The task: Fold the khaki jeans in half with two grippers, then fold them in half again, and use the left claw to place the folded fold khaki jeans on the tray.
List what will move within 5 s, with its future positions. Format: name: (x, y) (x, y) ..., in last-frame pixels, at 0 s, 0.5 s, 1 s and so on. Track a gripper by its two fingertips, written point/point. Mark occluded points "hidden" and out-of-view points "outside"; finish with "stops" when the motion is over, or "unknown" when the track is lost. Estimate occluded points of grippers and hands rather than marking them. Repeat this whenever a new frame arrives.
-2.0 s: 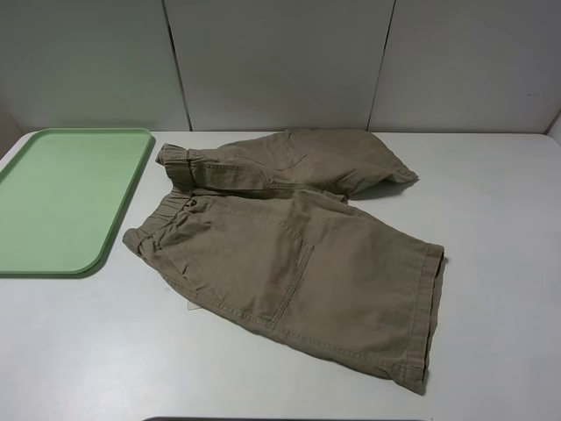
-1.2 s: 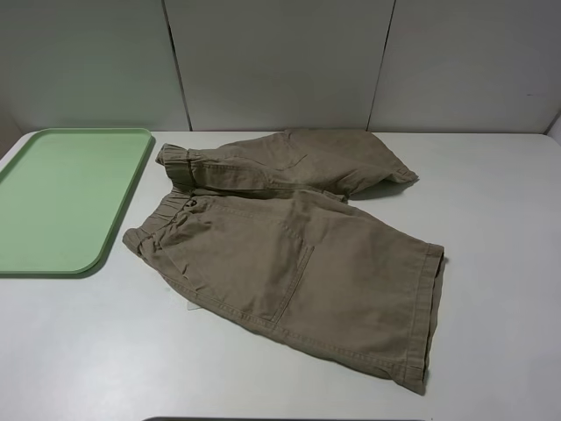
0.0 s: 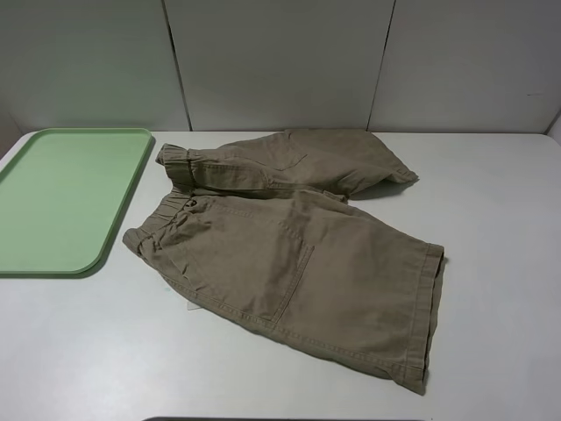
left gripper: outside outside outside outside outside (57, 235)/(53, 155) (91, 234)/(93, 162) (134, 240)/(135, 176) (155, 250)/(157, 191) (163, 258)/(167, 202) (163, 258)/(167, 202)
right gripper: outside outside outside outside (500, 276)/(542, 185) (462, 301)/(475, 209) (418, 310)/(425, 229) (397, 332)/(396, 260) (387, 345)/(382, 275) (381, 359)/(374, 289) (373, 376)/(368, 307)

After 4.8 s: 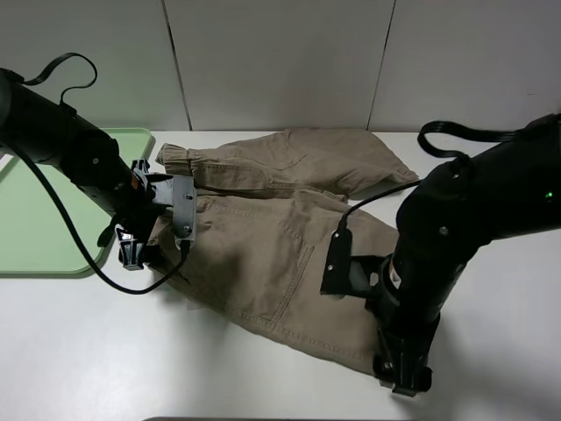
left gripper: (163, 258)/(167, 202) (163, 258)/(167, 202) (163, 258)/(167, 202) (163, 258)/(167, 202) (163, 258)/(167, 202) (159, 263)/(165, 206) (151, 265)/(160, 209) (121, 282)/(146, 220) (111, 291)/(142, 228) (121, 288)/(147, 232) (129, 281)/(142, 254)
right gripper: (377, 375)/(368, 305) (364, 377)/(366, 312) (346, 377)/(364, 315) (349, 375)/(370, 318) (363, 356)/(376, 323) (373, 338)/(377, 327) (376, 336)/(380, 326) stops

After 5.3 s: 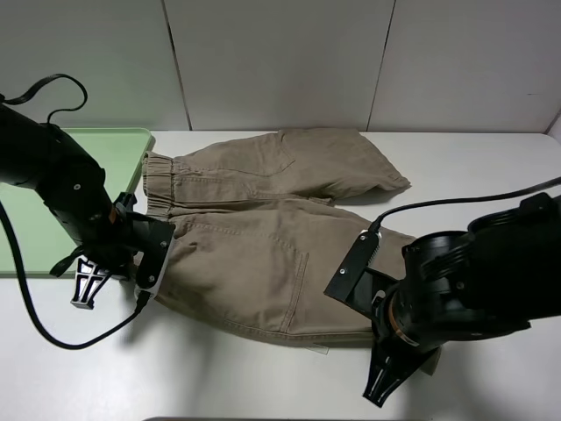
khaki jeans: (286, 243) (281, 248) (276, 254) (257, 239) (230, 211) (223, 197) (232, 212) (240, 231) (241, 236) stops
left gripper: (134, 277)/(139, 268) (129, 290)/(133, 280) (125, 302)/(128, 292) (92, 271)/(94, 261) (40, 212)/(41, 202) (39, 181)/(37, 170) (71, 197)/(69, 186) (84, 229)/(83, 211) (76, 227)/(78, 200) (74, 206)/(77, 179) outside
right gripper: (380, 338)/(383, 328) (414, 299)/(418, 289) (449, 261)/(452, 249) (430, 211)/(433, 198) (374, 153)/(378, 139) (360, 121)/(363, 108) (361, 137)/(365, 125) (367, 174)/(361, 156) (388, 186)/(368, 158) (429, 127)/(405, 98) (485, 49)/(456, 18)

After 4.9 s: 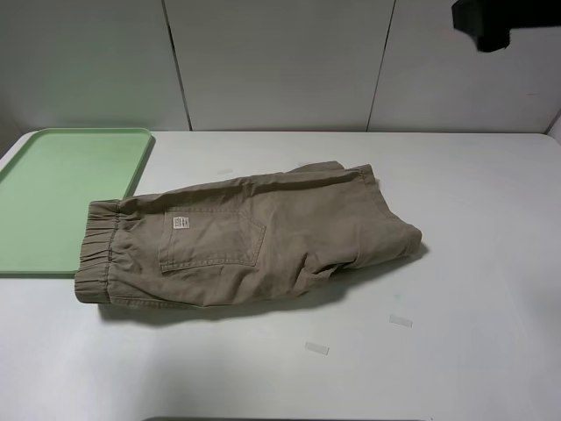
right gripper: (485, 49)/(456, 18) outside outside outside outside outside outside outside outside (474, 140)/(559, 145) (430, 128)/(516, 110)

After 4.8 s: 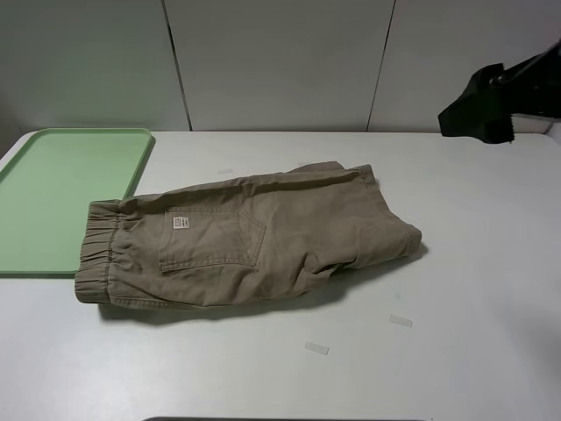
khaki jeans: (241, 236) (241, 236) (241, 236) (241, 236) (241, 236) (241, 236) (241, 236) (240, 236) (239, 237) (239, 237) (295, 236)
right gripper: (441, 128)/(535, 110) (408, 128)/(476, 111) (412, 155)/(465, 147) (395, 171)/(438, 171) (384, 181)/(423, 181) (374, 191)/(408, 192) (363, 201)/(394, 203) (349, 207)/(378, 206) (334, 213)/(362, 209) (341, 217)/(352, 213) (393, 213)/(398, 210)

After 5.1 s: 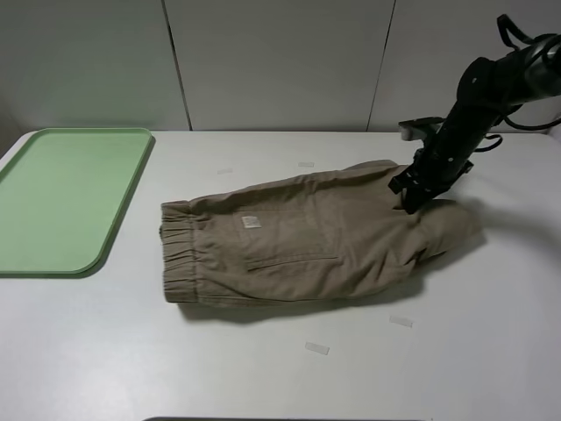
khaki jeans: (312, 235) (397, 224) (413, 218) (402, 217) (381, 220) (366, 225) (354, 223) (346, 222) (344, 223) (342, 222) (340, 220)
right gripper: (408, 212)/(413, 209) (486, 202)/(491, 198) (493, 176)/(498, 172) (449, 168)/(456, 164) (391, 180)/(397, 177) (352, 186)/(358, 182) (326, 201)/(332, 196) (304, 210)/(323, 199) (285, 215)/(330, 190) (278, 196)/(335, 166) (280, 156)/(340, 124)

